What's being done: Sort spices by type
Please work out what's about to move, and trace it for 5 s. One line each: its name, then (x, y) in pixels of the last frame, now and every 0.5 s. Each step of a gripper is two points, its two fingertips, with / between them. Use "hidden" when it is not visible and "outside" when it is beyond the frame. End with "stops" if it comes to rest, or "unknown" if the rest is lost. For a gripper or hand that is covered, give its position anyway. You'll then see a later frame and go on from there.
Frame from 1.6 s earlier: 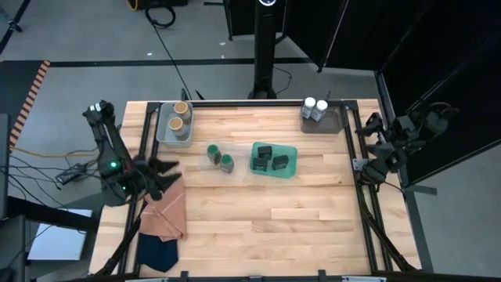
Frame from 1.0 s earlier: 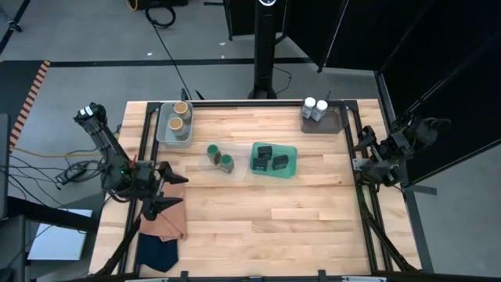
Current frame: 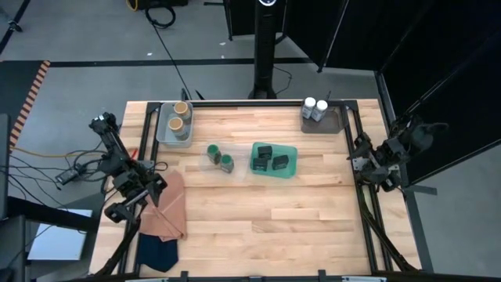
robot's left gripper: (155, 209)/(134, 225) (156, 209)/(136, 226) (153, 212)/(133, 228) (164, 199)/(148, 218) (169, 196)/(152, 214) (178, 191)/(160, 206) (196, 161)/(190, 179) (197, 157)/(195, 175) stops
robot's right gripper: (358, 175)/(347, 159) (344, 187)/(335, 171) (343, 200)/(332, 185) (326, 180)/(320, 164) (320, 172)/(315, 158) (323, 176)/(316, 162) (323, 177)/(316, 163) (321, 178)/(315, 164) (321, 178)/(315, 163) (319, 174)/(314, 159) (319, 174)/(314, 159)

